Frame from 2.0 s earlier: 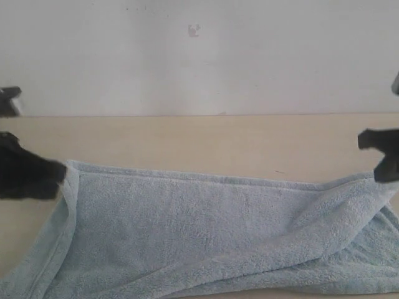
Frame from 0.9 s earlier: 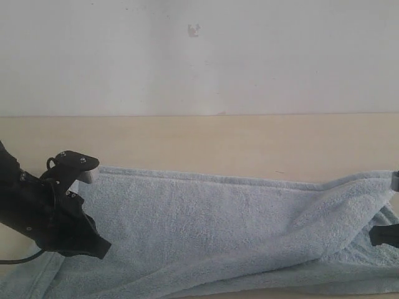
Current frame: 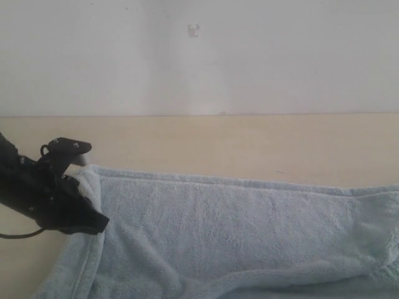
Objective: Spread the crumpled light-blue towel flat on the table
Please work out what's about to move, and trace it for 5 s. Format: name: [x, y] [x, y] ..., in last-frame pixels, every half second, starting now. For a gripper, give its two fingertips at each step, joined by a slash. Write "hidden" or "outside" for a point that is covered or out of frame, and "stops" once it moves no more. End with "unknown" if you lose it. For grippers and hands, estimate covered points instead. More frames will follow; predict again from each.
light-blue towel: [221, 239] [221, 239] [221, 239] [221, 239] [217, 239] [216, 239] [216, 239] [216, 239] [210, 235] [203, 232] [203, 233]
robot's left gripper: [97, 227]/[99, 228] [117, 240]/[119, 241] [41, 234]/[43, 235] [118, 232]/[120, 233] [20, 241]/[22, 242] [69, 214]/[71, 215] [83, 195]/[85, 196] [99, 213]/[101, 214] [83, 208]/[84, 208] [42, 203]/[44, 203] [38, 204]/[40, 204]
robot's right gripper: outside [352, 226]/[352, 226] [333, 217]/[333, 217] [320, 205]/[320, 205] [315, 203]/[315, 203] [309, 197]/[309, 197] [379, 185]/[379, 185] [350, 203]/[350, 203] [334, 199]/[334, 199] [297, 166]/[297, 166] [350, 185]/[351, 186]

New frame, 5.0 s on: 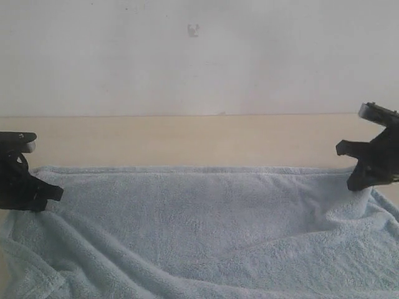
light-blue towel: [203, 233] [202, 232] [202, 232] [204, 232] [212, 232] [214, 230] [219, 225] [224, 217] stops
robot's left gripper: [38, 204]/[40, 204] [25, 206]/[27, 206] [50, 170]/[52, 170] [104, 195]/[106, 196] [99, 196]/[100, 196] [72, 190]/[73, 190] [72, 172]/[74, 172] [93, 118]/[95, 118] [98, 174]/[100, 174] [106, 233]/[121, 247] [51, 237]/[71, 262]
robot's right gripper: [350, 185]/[351, 186] [366, 155]/[366, 155] [397, 212]/[397, 212] [398, 224]/[398, 224] outside outside [386, 179]/[386, 179] [384, 133]/[384, 133] [335, 161]/[335, 161] [311, 215]/[311, 215] [309, 211]/[309, 211]

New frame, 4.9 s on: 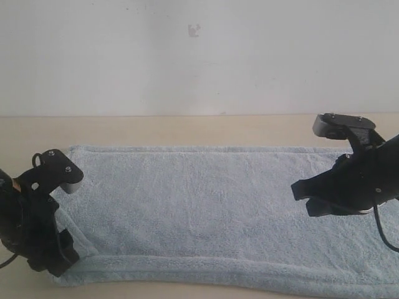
light-blue towel: [224, 217] [222, 218] [221, 219] [221, 219] [221, 219] [217, 221] [214, 221] [213, 222] stops
robot's left gripper: [55, 237]/[76, 262] [54, 258]/[56, 260] outside [94, 228]/[97, 228] [92, 251]/[94, 252] outside [16, 259]/[18, 260] [16, 292]/[18, 294] outside [19, 205]/[22, 206] outside
robot's right gripper: [309, 211]/[309, 211] [308, 211]/[308, 211] [306, 209]/[306, 209] [302, 211]/[302, 211] [307, 226]/[307, 226] [308, 243]/[308, 243] [394, 244]/[394, 244] outside outside outside [391, 81]/[391, 81]

